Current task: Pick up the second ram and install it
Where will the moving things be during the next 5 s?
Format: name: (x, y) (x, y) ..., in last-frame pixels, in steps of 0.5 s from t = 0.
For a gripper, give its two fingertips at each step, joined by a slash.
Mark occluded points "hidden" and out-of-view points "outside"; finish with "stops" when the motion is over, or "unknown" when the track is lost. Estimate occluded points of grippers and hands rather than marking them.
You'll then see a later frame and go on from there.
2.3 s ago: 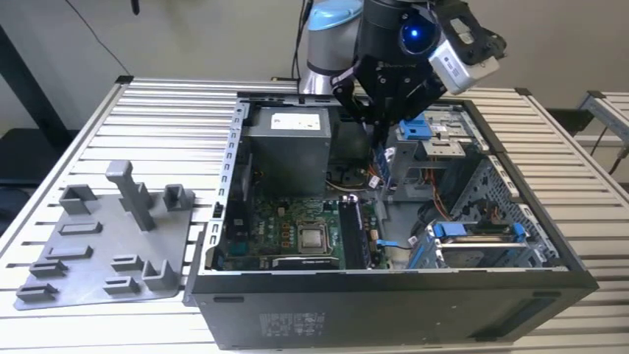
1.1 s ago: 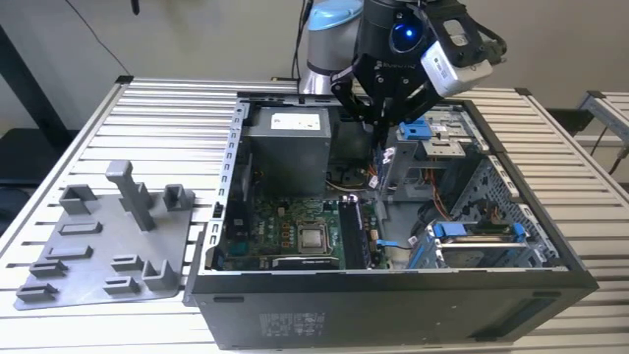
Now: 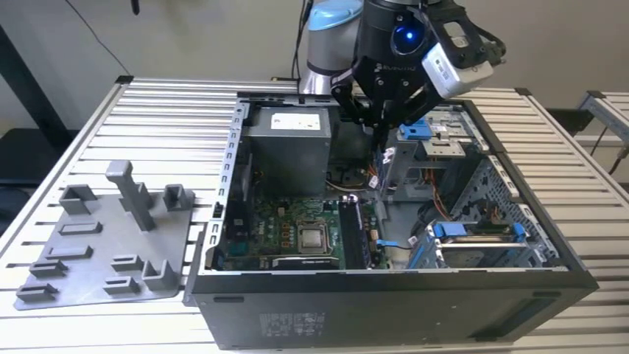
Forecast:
RAM stick: (379, 164) (378, 166) (377, 167) (376, 169) (375, 170) (374, 172) (374, 174) (374, 174) (373, 175) stops

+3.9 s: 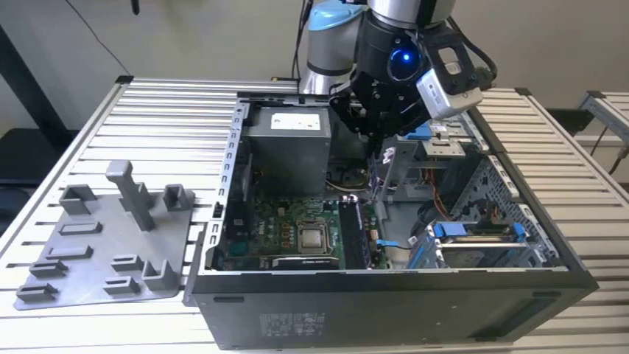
RAM stick: (374, 174) (373, 177) (372, 179) (372, 181) (371, 184) (371, 189) (370, 193) (369, 196) (368, 199) (366, 202) (364, 206)
gripper: (373, 153)/(370, 152) (373, 153)/(370, 153) (373, 155)/(369, 155) (371, 160)/(368, 160) (370, 163)/(367, 163) (369, 168)/(366, 168) (368, 172)/(365, 173) (367, 175)/(364, 175) (366, 177)/(363, 177) (365, 179)/(362, 179) (364, 183)/(361, 183)

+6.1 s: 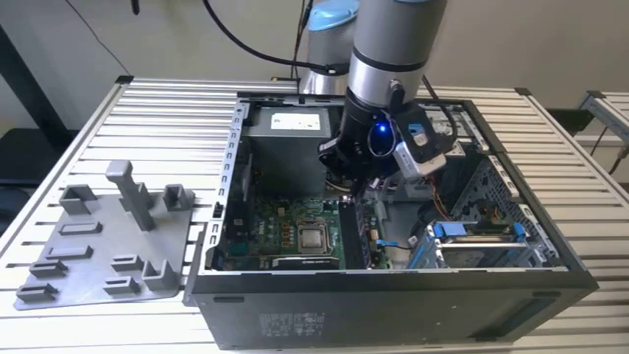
RAM stick: (360, 214) (358, 217) (357, 220) (355, 222) (354, 224) (353, 226) (351, 228) (350, 230) stops
gripper: (359, 191)/(356, 191) (357, 194)/(354, 194) (356, 197)/(353, 197) (355, 200)/(353, 200) (354, 203)/(352, 203) (353, 205)/(351, 205) (352, 208)/(350, 208) (351, 210)/(348, 210) (350, 213)/(348, 213) stops

